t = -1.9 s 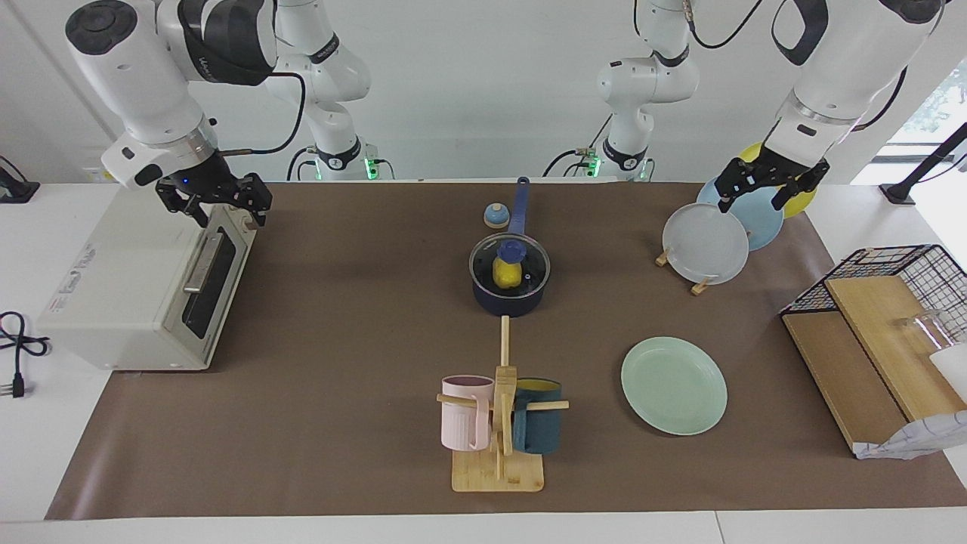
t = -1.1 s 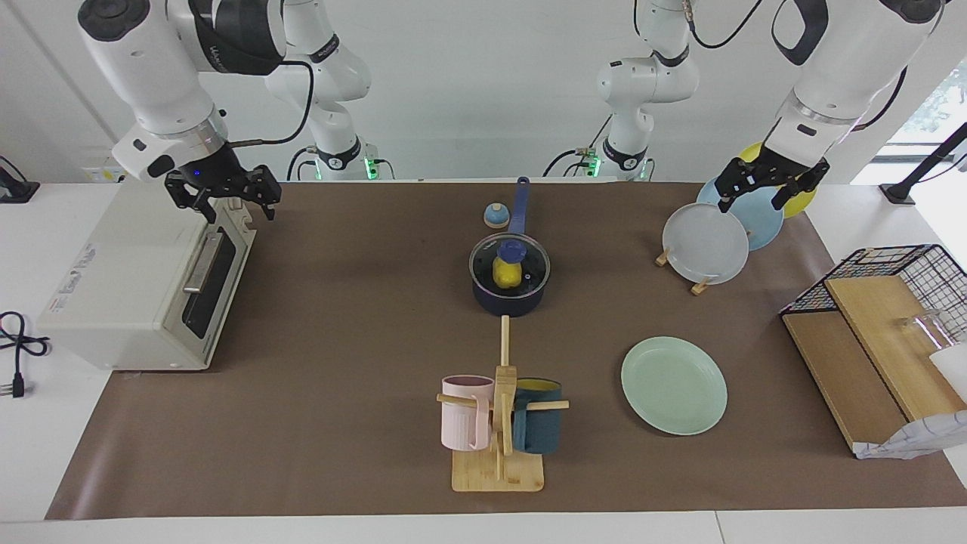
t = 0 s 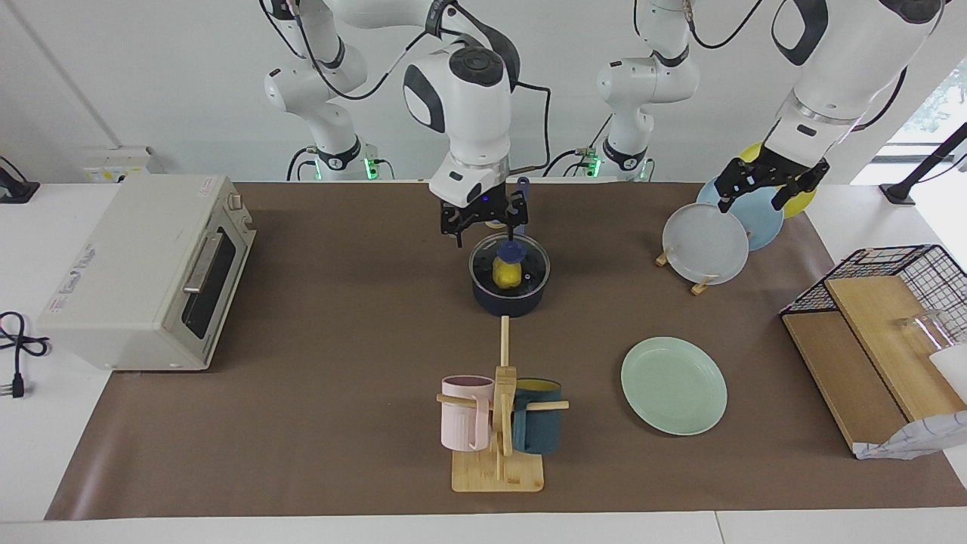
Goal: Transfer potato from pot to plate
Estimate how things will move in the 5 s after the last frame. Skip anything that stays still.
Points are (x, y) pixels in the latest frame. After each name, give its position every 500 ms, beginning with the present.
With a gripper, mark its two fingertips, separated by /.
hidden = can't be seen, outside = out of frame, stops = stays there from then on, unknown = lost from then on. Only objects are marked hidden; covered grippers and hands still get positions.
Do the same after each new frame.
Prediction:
glass lid with blue knob: (509, 264) (509, 264) (509, 264) (508, 264) (494, 267) (445, 290) (392, 313) (327, 333) stops
robot's left gripper: (726, 208)/(776, 205) (726, 208)/(776, 205) (726, 208)/(776, 205) (726, 208)/(776, 205) (726, 208)/(776, 205) (726, 208)/(776, 205) (726, 208)/(776, 205) (724, 208)/(774, 205) (718, 207)/(768, 204) (593, 205)/(638, 202) (509, 247)/(550, 245)
robot's right gripper: (462, 245)/(508, 239) (483, 250)/(527, 244) (494, 257)/(535, 252) (490, 260)/(529, 255) (497, 262)/(522, 258) (478, 266)/(506, 262) (384, 308)/(414, 300) (313, 328)/(341, 318) (309, 331)/(336, 321) (293, 324)/(337, 309) (252, 264)/(304, 256)

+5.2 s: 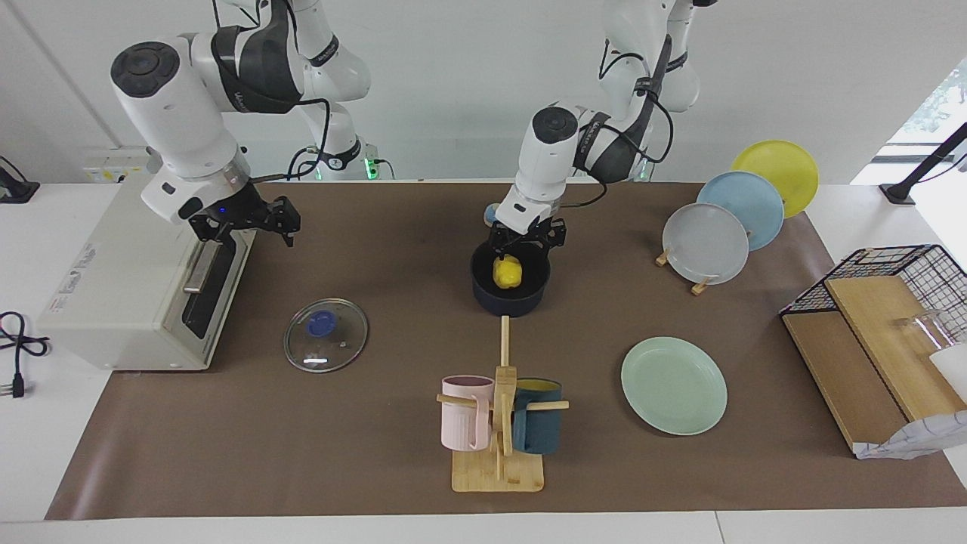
yellow potato: (508, 270) (508, 270) (508, 270) (508, 270) (505, 272) (505, 274) (557, 274) (632, 274) (701, 360) (696, 396) (678, 386)
robot's left gripper: (502, 257)/(541, 254) (492, 258)/(531, 255) (485, 264)/(522, 259) (483, 264)/(520, 259) (485, 265)/(517, 261) (490, 267)/(512, 264) (505, 254)/(529, 248) (619, 267)/(644, 260) (686, 352)/(711, 346) (683, 383)/(708, 379) (664, 374)/(690, 371)
robot's right gripper: (235, 248)/(288, 243) (229, 231)/(280, 227) (210, 236)/(262, 234) (206, 234)/(259, 231) (201, 233)/(254, 230) stops

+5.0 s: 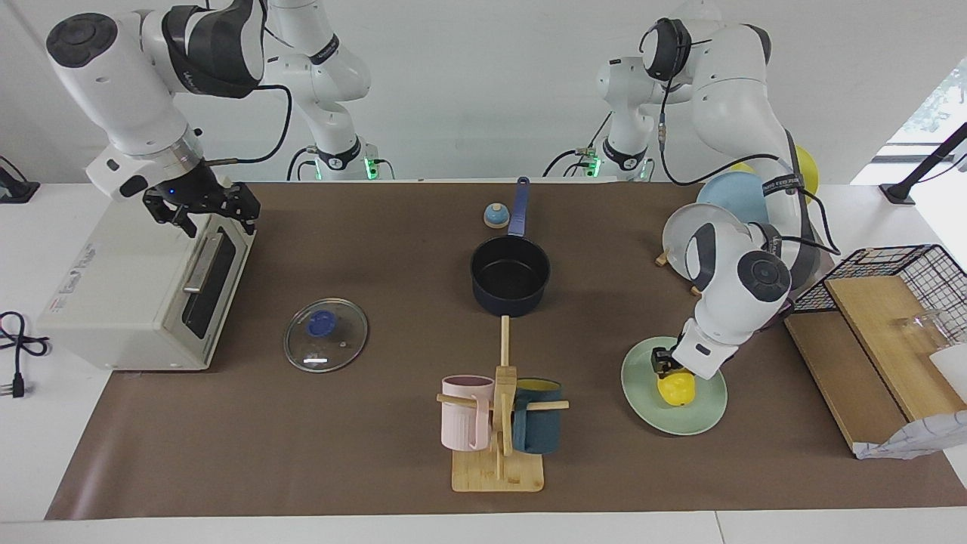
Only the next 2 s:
robot's left gripper: (663, 373)/(690, 371) (686, 365)/(730, 361) (741, 249)/(792, 241) (725, 228)/(774, 221) (720, 223)/(769, 216)

